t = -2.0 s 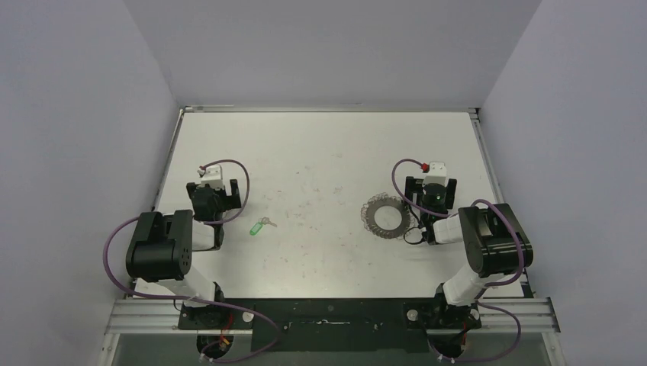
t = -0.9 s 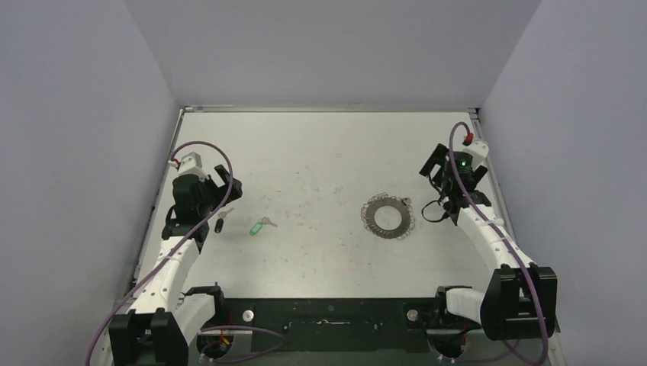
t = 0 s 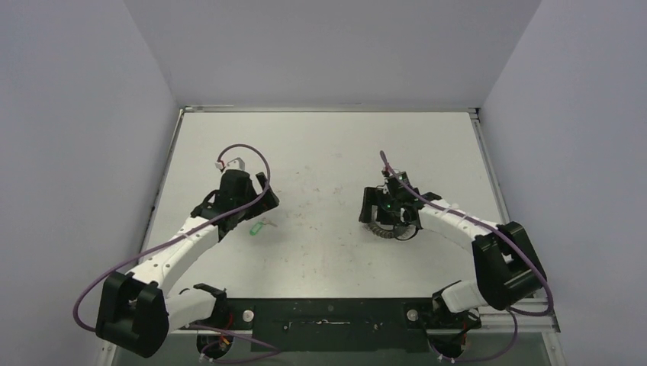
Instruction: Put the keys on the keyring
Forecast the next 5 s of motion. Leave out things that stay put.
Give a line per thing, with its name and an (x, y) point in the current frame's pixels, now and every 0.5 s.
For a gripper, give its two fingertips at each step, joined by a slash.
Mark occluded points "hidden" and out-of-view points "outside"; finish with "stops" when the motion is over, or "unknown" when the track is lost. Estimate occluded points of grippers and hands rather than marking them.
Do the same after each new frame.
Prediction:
large metal keyring disc: (387, 216) (348, 233) (340, 234) (339, 234) (337, 235) (334, 236) (334, 237) (333, 237) (324, 236) (315, 235) (313, 235)
robot's left gripper: (253, 210)/(277, 199) (234, 215)/(258, 202) (268, 224)/(286, 214) (310, 224)/(325, 221) (304, 222)/(320, 221) (294, 245)/(308, 243) (304, 246)/(314, 243) (296, 238)/(308, 235) (273, 239)/(287, 234) (270, 246)/(289, 237) (280, 245)/(295, 239)
robot's right gripper: (360, 220)/(384, 222) (315, 238)/(336, 234) (338, 217)/(361, 216) (349, 233)/(369, 234) (342, 243)/(363, 242) (346, 215)/(366, 213) (350, 232)/(364, 231) (350, 237)/(366, 235) (341, 239)/(355, 238) (327, 237)/(341, 236) (327, 234)/(341, 233)

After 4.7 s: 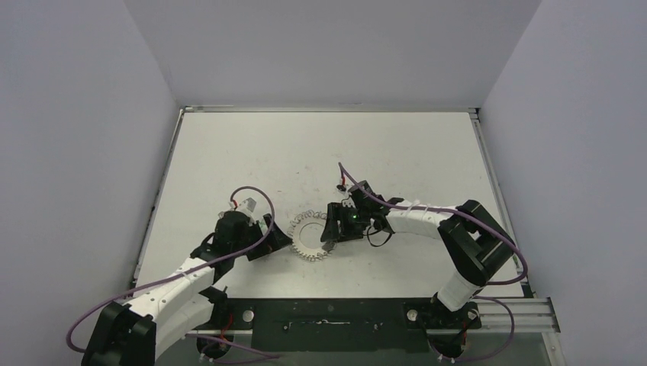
large metal keyring disc: (312, 235) (314, 235) (316, 234) (320, 235) stops
robot's left gripper: (273, 249)/(291, 241) (284, 245)/(297, 240) (294, 238)/(302, 236) (298, 236)/(306, 235) (300, 236)/(304, 236) (309, 245)/(310, 245) (291, 246)/(304, 244) (284, 246)/(297, 243) (282, 247)/(295, 244) (280, 248)/(293, 245) (275, 248)/(289, 246)
robot's right gripper: (322, 241)/(336, 241) (330, 214)/(344, 214) (328, 218)/(340, 216) (342, 240)/(349, 239) (343, 240)/(355, 239) (336, 212)/(347, 212) (329, 204)/(336, 204) (318, 211)/(323, 211) (322, 220)/(327, 219) stops

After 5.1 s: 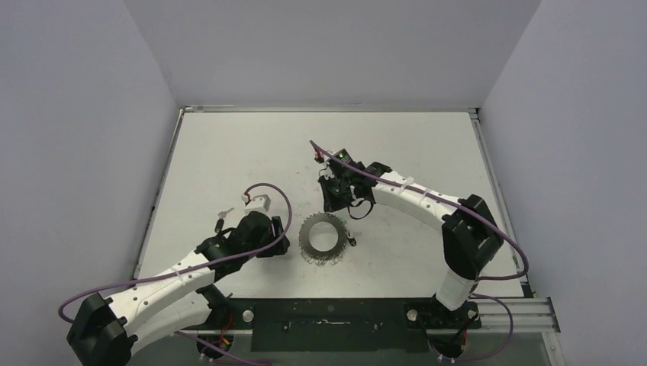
large metal keyring disc: (323, 238) (317, 217) (316, 227) (314, 239) (318, 251) (327, 262) (324, 264) (317, 263) stops
robot's left gripper: (274, 244)/(288, 242) (272, 228)/(285, 229) (278, 221)/(292, 225) (299, 225)/(306, 233) (303, 226)/(307, 234) (313, 240)/(315, 246) (315, 239)/(317, 246) (319, 242)/(320, 246) stops
robot's right gripper: (325, 210)/(325, 210) (326, 201)/(326, 201) (327, 209)/(327, 209) (321, 221)/(321, 221) (321, 232)/(321, 232) (323, 244)/(323, 244) (321, 244)/(321, 244) (320, 244)/(320, 244) (319, 245)/(319, 245) (323, 238)/(325, 225) (326, 230)/(332, 213)

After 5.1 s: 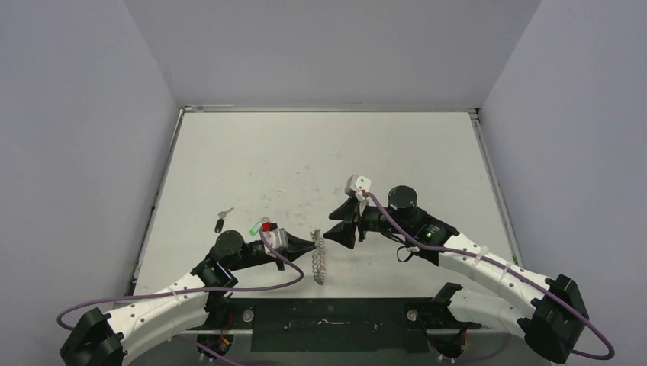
large metal keyring disc: (318, 258) (317, 261) (309, 252) (291, 242) (270, 244) (261, 243) (258, 246) (257, 249) (260, 250) (277, 256) (273, 258)
key with green tag: (262, 225) (262, 225) hidden (262, 225) (262, 225) (262, 225) (260, 225) (282, 219) (326, 228) (342, 234) (341, 235)
robot's left gripper: (317, 245)/(317, 245) (316, 244)/(316, 244) (306, 234)/(306, 234) (278, 227)/(278, 227) (253, 230)/(253, 230) (247, 232)/(247, 232) (247, 233)/(247, 233) (247, 233)/(247, 233) (250, 235)/(250, 235) (268, 243)/(268, 243) (267, 243)/(267, 243)
robot's right gripper: (324, 233)/(328, 219) (323, 242)/(325, 230) (323, 234)/(333, 208) (320, 209)/(340, 190) (291, 206)/(303, 197) (262, 218)/(268, 213) (263, 223)/(266, 220) (291, 221)/(291, 221) (341, 235)/(341, 235) (348, 221)/(352, 219) (341, 243)/(348, 241)

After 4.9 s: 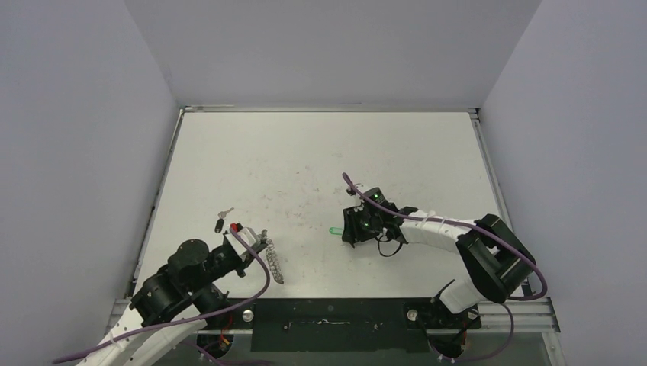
robot's right gripper: (343, 240)/(350, 237) (336, 248)/(345, 245) (348, 233)/(356, 230) (345, 229)/(348, 229) (348, 232)/(351, 232) (348, 235)/(351, 235) (346, 234)/(348, 234) (345, 233)/(346, 233) (344, 234)/(345, 234) (347, 231)/(347, 231) (330, 229)/(330, 229)

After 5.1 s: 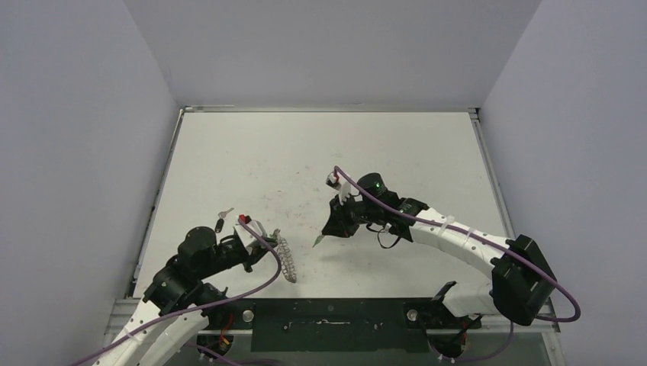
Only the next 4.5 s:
key with green tag: (320, 238) (302, 238) (291, 245) (288, 243) (288, 243) (291, 246) (288, 248) (285, 245) stops
robot's right gripper: (323, 231)/(323, 231) (301, 236)/(301, 236) (290, 240)/(290, 240) (285, 241)/(285, 241) (287, 239)/(287, 239) (291, 244)/(291, 244) (288, 245)/(288, 245) (284, 241)/(284, 241) stops

